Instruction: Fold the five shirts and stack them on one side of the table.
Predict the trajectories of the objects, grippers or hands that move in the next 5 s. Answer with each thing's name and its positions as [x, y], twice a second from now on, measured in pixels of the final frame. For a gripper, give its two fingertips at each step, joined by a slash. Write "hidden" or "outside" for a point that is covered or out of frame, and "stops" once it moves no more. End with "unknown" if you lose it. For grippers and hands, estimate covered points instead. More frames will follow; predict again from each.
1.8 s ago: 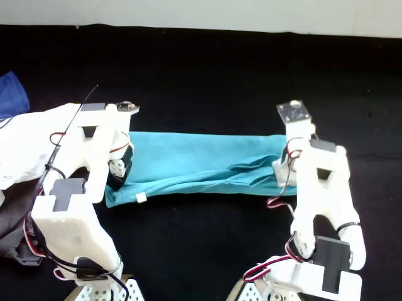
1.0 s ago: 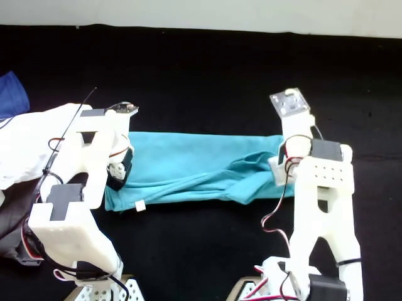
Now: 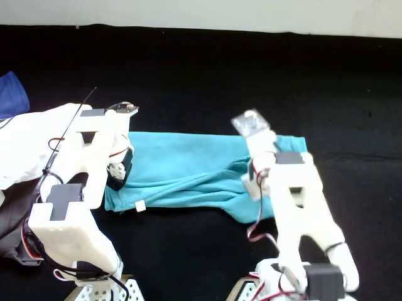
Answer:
turquoise shirt: [208, 173] [209, 173] [209, 174] [209, 174] [209, 174] [209, 174] [209, 174] [208, 172] [204, 164] stops
right gripper: [261, 192]/[269, 189] [261, 168]/[270, 166] [261, 144]/[271, 142] [223, 169]/[234, 165] [203, 193]/[215, 185] [226, 213]/[238, 204] [233, 227]/[245, 217] [249, 210]/[256, 206] [254, 168]/[260, 166] [254, 141]/[261, 139] [240, 146]/[249, 143]

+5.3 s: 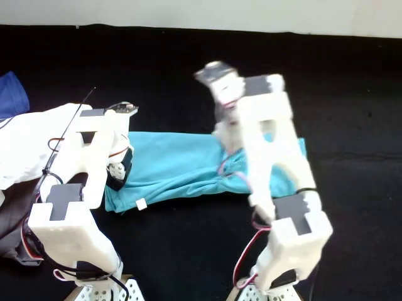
turquoise shirt: [203, 165] [201, 167] [199, 169] [199, 169] [199, 169] [197, 167] [207, 166] [236, 165] [246, 165] stops
left gripper: [111, 189]/[116, 191] [103, 185]/[108, 186] [91, 182]/[99, 180] [83, 183]/[100, 178] [99, 189]/[120, 186] [103, 173]/[114, 171] [137, 154]/[143, 154] [223, 162]/[227, 164] [259, 164]/[264, 168] [243, 148]/[251, 155] [262, 171]/[267, 178]
right gripper: [230, 153]/[240, 149] [215, 173]/[224, 167] [200, 183]/[210, 176] [226, 163]/[236, 158] [293, 158]/[304, 156] [307, 219]/[317, 222] [317, 247]/[324, 253] stops

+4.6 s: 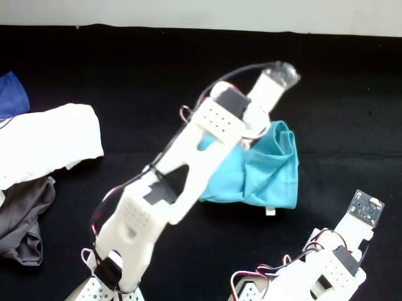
left gripper: [237, 144]/[247, 151] [268, 178]/[272, 185] [268, 161]/[273, 168] [272, 148]/[277, 155] [278, 147]/[283, 154] [284, 172]/[289, 178] [278, 168]/[283, 174] [221, 132]/[228, 137] [148, 153]/[155, 156] [109, 199]/[116, 201] [109, 216]/[116, 218]

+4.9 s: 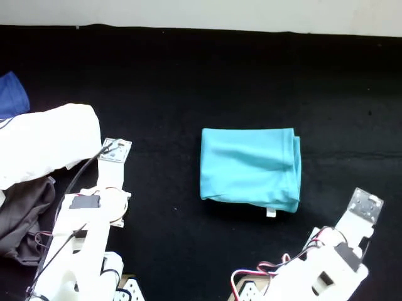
turquoise shirt: [251, 167] [251, 167] [251, 167] [251, 167] [252, 166] [307, 129] [326, 117] [337, 112] stops
right gripper: [319, 246]/[327, 252] [303, 217]/[315, 221] [288, 187]/[304, 190] [279, 166]/[299, 168] [277, 167]/[284, 167] [334, 134]/[340, 134] [354, 121]/[362, 122] [364, 114]/[376, 115] [354, 115]/[372, 117] [346, 98]/[364, 100] [285, 156]/[298, 155]

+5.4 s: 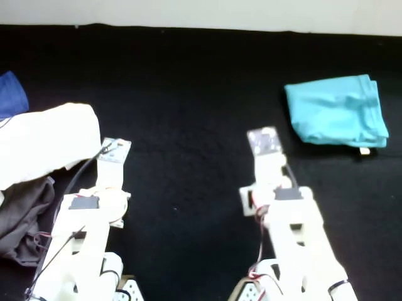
white printed shirt: [45, 143] [45, 143] [45, 143] [45, 143] [46, 142] [46, 142] [73, 141] [100, 141] [106, 143] [106, 146] [108, 141]
dark gray shirt: [20, 216] [20, 216] [20, 216] [20, 216] [20, 216] [20, 216] [52, 199] [83, 181] [89, 177] stops
left gripper: [109, 216]/[116, 218] [109, 216]/[116, 218] outside outside outside outside outside [124, 134]/[146, 143] [109, 142]/[129, 153] [89, 154]/[108, 166] [98, 144]/[106, 148]

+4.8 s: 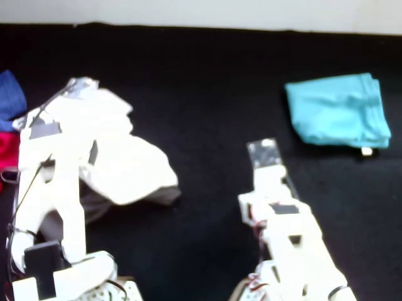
white printed shirt: [105, 145] [126, 133] [189, 121] [194, 146] [196, 156] stops
dark gray shirt: [89, 177] [89, 177] [89, 176] [89, 176] [89, 176] [78, 175] [56, 176] [41, 179] [33, 181] stops
left gripper: [84, 158]/[94, 164] [128, 127]/[134, 131] [185, 122]/[192, 128] [150, 143]/[165, 150] [123, 162]/[138, 167] [78, 168]/[87, 169] outside outside outside outside outside
right gripper: [258, 213]/[265, 211] [258, 213]/[265, 211] [258, 213]/[265, 211] [258, 213]/[265, 211] [258, 213]/[265, 211] [257, 213]/[265, 211] [250, 208]/[258, 206] [240, 201]/[246, 198] [200, 212]/[206, 206] [148, 223]/[156, 210] [161, 209]/[173, 194]

